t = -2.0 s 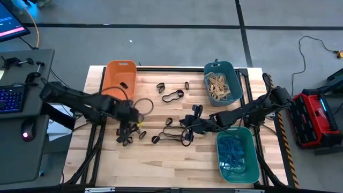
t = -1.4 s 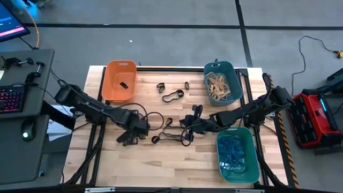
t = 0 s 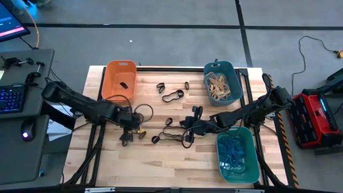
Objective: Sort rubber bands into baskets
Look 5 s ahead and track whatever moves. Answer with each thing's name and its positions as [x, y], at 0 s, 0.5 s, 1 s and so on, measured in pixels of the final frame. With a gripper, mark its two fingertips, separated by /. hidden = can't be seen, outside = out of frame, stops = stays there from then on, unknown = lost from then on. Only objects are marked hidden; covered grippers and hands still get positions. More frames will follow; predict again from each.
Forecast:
long black rubber band: [128, 132] [128, 124] [128, 113] hidden hidden [128, 88] stops
robot's left gripper: [134, 127]/[134, 127] [137, 122]/[137, 122] [134, 99]/[134, 99] [124, 80]/[124, 80] [123, 77]/[123, 77] [126, 83]/[126, 83] [127, 82]/[129, 84] [131, 80]/[133, 84] [131, 103]/[131, 109] [131, 123]/[129, 128] [129, 132]/[127, 138]

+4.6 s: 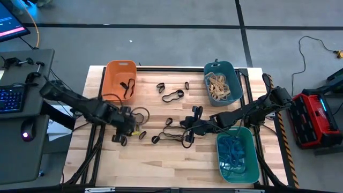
robot's left gripper: [130, 125]/[129, 131] [129, 132]/[128, 138] [130, 129]/[128, 137] [129, 132]/[128, 136] [129, 134]/[129, 134] [131, 121]/[131, 121] [127, 96]/[127, 96] [121, 86]/[121, 86] [125, 84]/[125, 84] [122, 82]/[123, 83] [128, 76]/[131, 79]

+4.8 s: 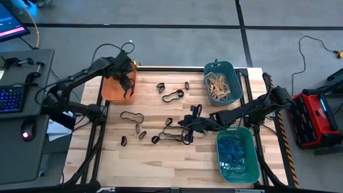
small black rubber band: [181, 94] [181, 94] [181, 94] [181, 94] [177, 96] [173, 97] [165, 106] [161, 111] [159, 112] [159, 114] hidden
robot's left gripper: [124, 77]/[126, 80] [133, 79]/[135, 82] [137, 81]/[137, 82] [148, 84]/[148, 84] [152, 90]/[152, 90] [154, 95]/[154, 95] [158, 108]/[158, 113] [160, 112]/[159, 119] [160, 112]/[159, 117] [158, 112]/[158, 112] [145, 93]/[146, 93]
robot's right gripper: [178, 123]/[178, 123] [176, 110]/[177, 107] [178, 98]/[178, 97] [180, 97]/[183, 94] [180, 96]/[182, 94] [175, 99]/[175, 99] [165, 110]/[165, 110] [162, 115]/[162, 115] [160, 117]/[160, 117] [161, 120]/[162, 116] [171, 115]/[173, 110]

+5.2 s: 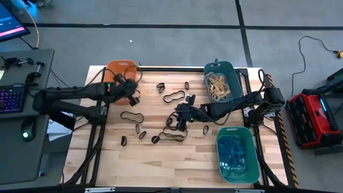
small black rubber band: [206, 130] [206, 130] [206, 130] [206, 130] [206, 130] [206, 130] [206, 130] [206, 130] hidden [171, 120] [169, 121]
robot's left gripper: [135, 85]/[135, 85] [126, 84]/[126, 84] [126, 83]/[126, 83] [125, 83]/[127, 85] [128, 77]/[131, 81] [135, 80]/[138, 84] [146, 89]/[147, 93] [150, 96]/[151, 101] [154, 110]/[154, 115] [163, 117]/[162, 122] [169, 118]/[167, 125]
robot's right gripper: [173, 115]/[175, 110] [173, 115]/[175, 110] [173, 115]/[175, 110] [173, 115]/[175, 110] [181, 120]/[184, 115] [202, 122]/[207, 120] [203, 128]/[207, 126] [204, 128]/[204, 127] [184, 120]/[184, 120] [170, 118]/[170, 118] [168, 121]/[168, 121]

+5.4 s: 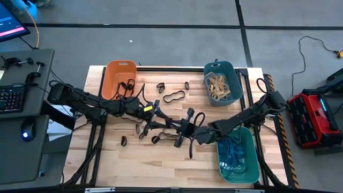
small black rubber band: [168, 123] [168, 123] [168, 123] [162, 114] [157, 106] hidden [120, 97] stops
robot's left gripper: [170, 120]/[168, 127] [169, 123]/[166, 130] [170, 121]/[168, 127] [169, 124]/[169, 124] [159, 107]/[159, 107] [130, 89]/[130, 89] [123, 86]/[123, 86] [122, 88]/[122, 88] [120, 86]/[121, 88] [123, 81]/[125, 85] [136, 92]/[137, 96]
robot's right gripper: [168, 121]/[168, 121] [167, 120]/[167, 120] [167, 120]/[167, 120] [167, 121]/[167, 121] [171, 116]/[174, 111] [173, 112]/[173, 111] [173, 113]/[173, 113] [174, 113]/[174, 113] [173, 114]/[173, 114] [173, 115]/[173, 115] [173, 116]/[173, 116]

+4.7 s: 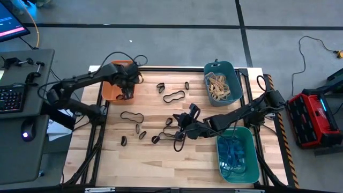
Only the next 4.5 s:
robot's left gripper: [127, 84]/[128, 88] [144, 101]/[144, 105] [155, 129]/[153, 133] [158, 133]/[155, 137] [158, 139]/[157, 140] [153, 128]/[153, 128] [138, 99]/[138, 99] [126, 83]/[126, 83] stops
robot's right gripper: [173, 115]/[173, 115] [174, 118]/[174, 118] [177, 120]/[177, 120] stops

